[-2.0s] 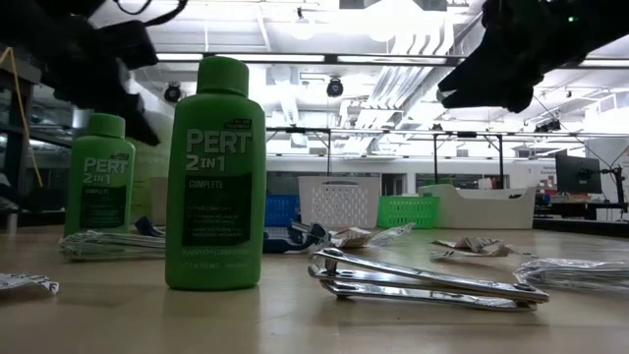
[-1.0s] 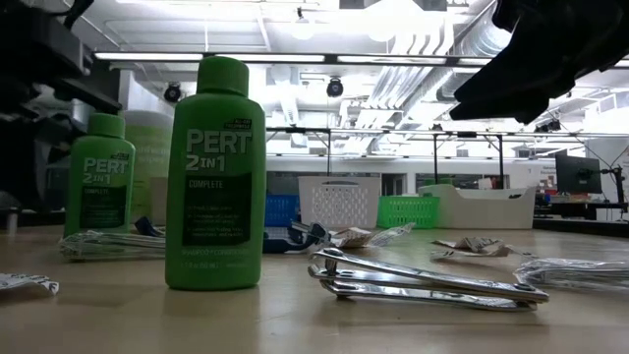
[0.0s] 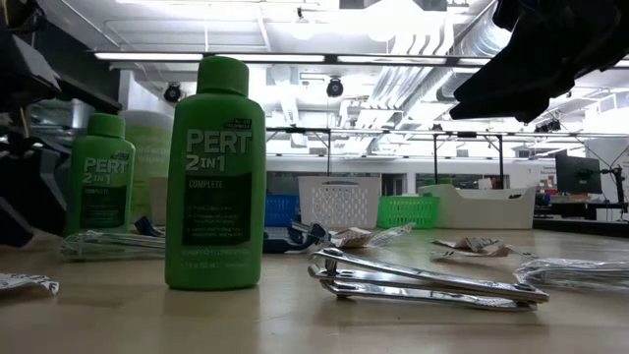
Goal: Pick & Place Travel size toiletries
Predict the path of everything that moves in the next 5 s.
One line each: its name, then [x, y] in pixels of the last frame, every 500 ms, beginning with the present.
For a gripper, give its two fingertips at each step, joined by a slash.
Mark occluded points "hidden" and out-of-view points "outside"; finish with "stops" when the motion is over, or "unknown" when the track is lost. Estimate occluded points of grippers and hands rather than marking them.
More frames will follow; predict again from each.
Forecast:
green shampoo bottle: [101, 183] [101, 183] [101, 183] [101, 183] [100, 182] [129, 88] [220, 65] [273, 80] [303, 95] [329, 103] [338, 107]
robot's left gripper: [73, 229]/[23, 235] [94, 208]/[48, 201] [114, 217]/[82, 216] [125, 216]/[104, 217] [126, 215]/[119, 216] [155, 115]/[150, 111] [250, 75]/[250, 73] [293, 92]/[291, 88] [332, 121]/[330, 119] [352, 130]/[351, 128] [352, 131]/[350, 129]
robot's right gripper: [455, 98]/[451, 114] [455, 98]/[451, 114] [455, 98]/[451, 114] [454, 98]/[451, 114] [454, 98]/[451, 114] [455, 98]/[451, 114] [450, 98]/[449, 113] [400, 67]/[406, 83] [355, 75]/[359, 89] [332, 82]/[335, 92] [329, 78]/[330, 85]

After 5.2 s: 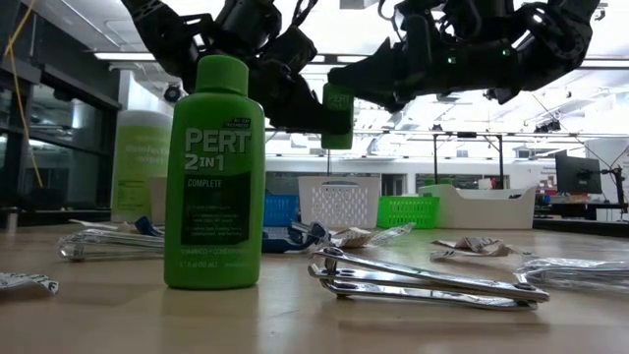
green shampoo bottle: [338, 108] [344, 114] [386, 117] [459, 110] [480, 135] [483, 154] [478, 177] [469, 190] [462, 200] stops
robot's left gripper: [352, 131]/[350, 129] [349, 138]/[347, 137] [307, 140]/[307, 144] [292, 133]/[292, 135] stops
robot's right gripper: [329, 80]/[330, 84] [330, 91]/[332, 95] [374, 91]/[380, 93] [451, 96]/[459, 95] [470, 117]/[479, 116] [478, 140]/[487, 140] [468, 159]/[477, 159] [463, 176]/[471, 177] [453, 183]/[461, 184] [450, 187]/[460, 188] [447, 183]/[462, 184]

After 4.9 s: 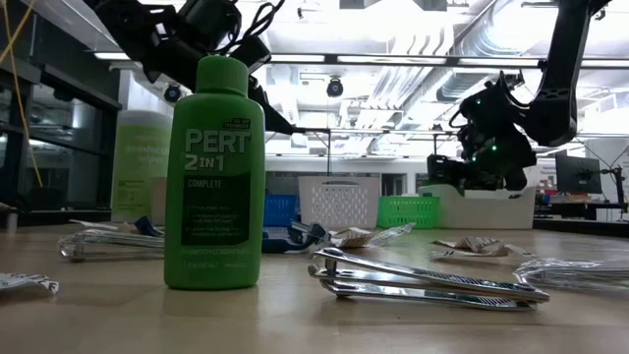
robot's left gripper: [293, 132]/[294, 132] [293, 132]/[294, 132] [267, 133]/[266, 131] [217, 161]/[210, 158] [170, 165]/[158, 160] [173, 186]/[159, 183] [187, 208]/[174, 210] [199, 202]/[193, 205] [209, 209]/[201, 211] [217, 216]/[211, 217] [233, 211]/[230, 215]
robot's right gripper: [447, 185]/[462, 187] [448, 169]/[464, 170] [437, 135]/[452, 137] [428, 94]/[439, 99] [431, 85]/[437, 92] [437, 81]/[441, 90] [439, 81]/[442, 90] [439, 82]/[442, 90] [438, 85]/[442, 93] [435, 94]/[439, 101] [435, 93]/[439, 100]

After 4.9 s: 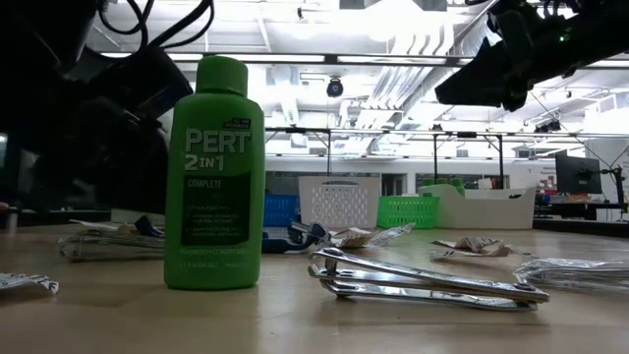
green shampoo bottle: hidden hidden [320, 99] [333, 100] [334, 103] [332, 108] [334, 115] [375, 108] [444, 121] [478, 159] [480, 183]
robot's left gripper: [233, 211]/[230, 215] [247, 192]/[247, 193] [338, 120]/[339, 119] [348, 120]/[348, 119] [346, 123]/[346, 123] [345, 125]/[345, 125] [341, 130]/[340, 134] [302, 156]/[303, 165] [288, 137]/[290, 141] [261, 121]/[261, 125] [262, 120]/[261, 124]
robot's right gripper: [435, 94]/[439, 101] [435, 92]/[438, 100] [410, 81]/[410, 89] [377, 68]/[376, 79] [316, 86]/[320, 92] [316, 81]/[318, 87] [318, 88]/[320, 91] [354, 101]/[360, 102] [437, 119]/[445, 117] [471, 149]/[480, 149] [473, 169]/[482, 169]

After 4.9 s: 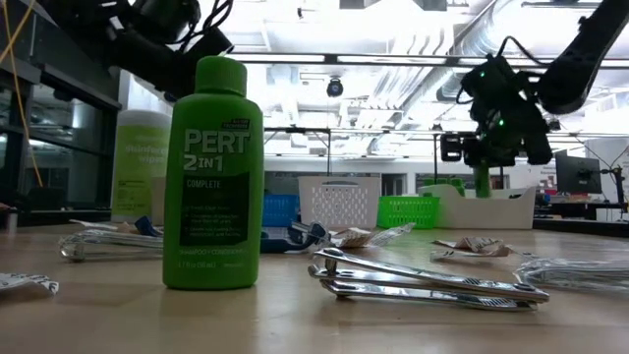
green shampoo bottle: [482, 180] [472, 195] [469, 202] stops
robot's left gripper: [262, 120]/[261, 124] [262, 120]/[261, 124] [262, 120]/[260, 125] [262, 121]/[260, 125] [262, 120]/[260, 124] [263, 119]/[261, 123] [240, 108]/[239, 106] [214, 108]/[205, 100] [178, 114]/[165, 101] [154, 128]/[116, 108] [66, 165]/outside
robot's right gripper: [473, 165]/[482, 165] [466, 179]/[475, 180] [461, 190]/[470, 191] [457, 190]/[474, 191] [455, 167]/[472, 169] [432, 132]/[448, 134] [416, 108]/[426, 115] [433, 69]/[432, 86] [471, 58]/[458, 85] [487, 49]/[465, 85] [495, 38]/[469, 75]

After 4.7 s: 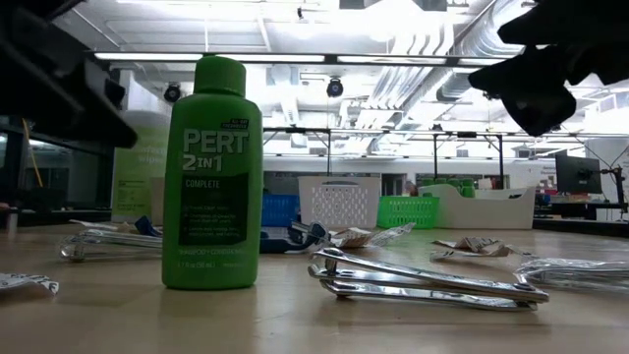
green shampoo bottle: [215, 175] [215, 175] [215, 175] [215, 175] [215, 175] [215, 175] [221, 175] [232, 177] [261, 144] [312, 105] [349, 129]
robot's left gripper: [134, 134]/[76, 109] [42, 166]/outside [35, 208]/outside [146, 170]/[51, 173] [190, 194]/[138, 190] [193, 220]/[130, 225] [252, 220]/[218, 234] [269, 224]/[246, 235] [270, 217]/[264, 222] [346, 133]/[345, 133] [359, 159]/[358, 159]
robot's right gripper: [497, 39]/[471, 79] [494, 38]/[469, 75] [494, 39]/[469, 76] [494, 41]/[469, 78] [495, 45]/[470, 80] [494, 47]/[470, 82] [495, 47]/[470, 82] [495, 47]/[470, 82] [495, 47]/[470, 82] [447, 69]/[435, 95] [391, 77]/[389, 90]

